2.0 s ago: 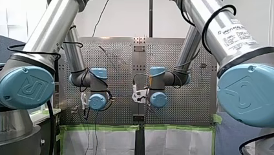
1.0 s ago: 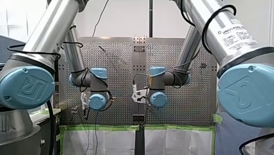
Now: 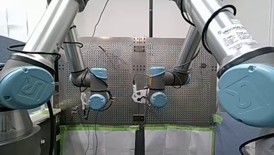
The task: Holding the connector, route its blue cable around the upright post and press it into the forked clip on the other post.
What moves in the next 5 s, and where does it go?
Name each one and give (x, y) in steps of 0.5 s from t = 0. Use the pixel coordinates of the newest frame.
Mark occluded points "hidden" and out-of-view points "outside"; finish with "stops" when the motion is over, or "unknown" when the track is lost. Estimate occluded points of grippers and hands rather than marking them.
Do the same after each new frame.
blue cable with connector: (97, 119) (97, 119) (97, 119) (97, 119) (95, 119) (95, 121) (95, 117) (96, 112) (96, 107) (96, 103) (95, 99)
robot's left gripper: (108, 95) (108, 95) (107, 95) (107, 95) (108, 92) (108, 92) (106, 88) (107, 75) (103, 66) (101, 53) (99, 44)
robot's right gripper: (147, 91) (147, 91) (147, 91) (147, 91) (143, 95) (144, 110) (143, 101) (141, 88) (139, 70) (139, 52) (139, 39)

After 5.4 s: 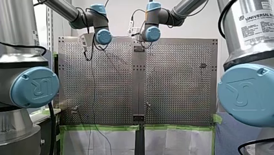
blue cable with connector: (95, 96) (92, 95) (91, 95) (90, 97) (92, 98) (94, 99) (95, 100) (96, 100) (99, 101) (102, 102) (103, 103)
robot's left gripper: (98, 38) (96, 34) (94, 37) (89, 38) (92, 43) (94, 50) (94, 51) (97, 55) stops
robot's right gripper: (139, 36) (138, 38) (136, 40) (134, 43) (136, 44) (137, 48) (138, 49) (139, 58) (140, 63) (140, 72) (140, 83)

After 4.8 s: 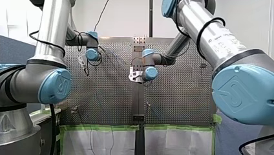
blue cable with connector: (102, 103) (106, 103) (110, 102) (110, 100) (108, 100) (109, 102) (110, 103) (110, 101) stops
robot's right gripper: (140, 80) (140, 87) (139, 100) (144, 111) (155, 126) (166, 137) (170, 140) (170, 130) (174, 122) (176, 110) (173, 108)

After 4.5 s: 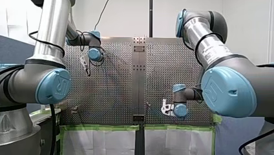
robot's left gripper: (99, 58) (99, 59) (100, 59) (99, 61) (92, 66) (84, 63) (83, 55) (84, 37) (89, 30) (97, 35) (96, 35)
robot's right gripper: (176, 110) (173, 108) (171, 110) (169, 110) (169, 109) (169, 109) (169, 110) (169, 109) stops

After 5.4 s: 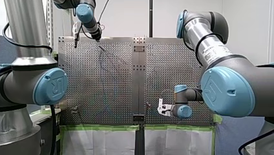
robot's left gripper: (98, 38) (99, 38) (95, 39) (90, 39) (89, 39) (89, 39) (91, 40) (101, 46) (109, 52) (109, 50) (110, 50)

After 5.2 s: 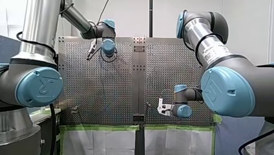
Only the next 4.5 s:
robot's left gripper: (110, 54) (107, 57) (106, 56) (105, 57) (103, 60) (102, 59) (104, 65) (104, 72) (100, 73) (100, 79)

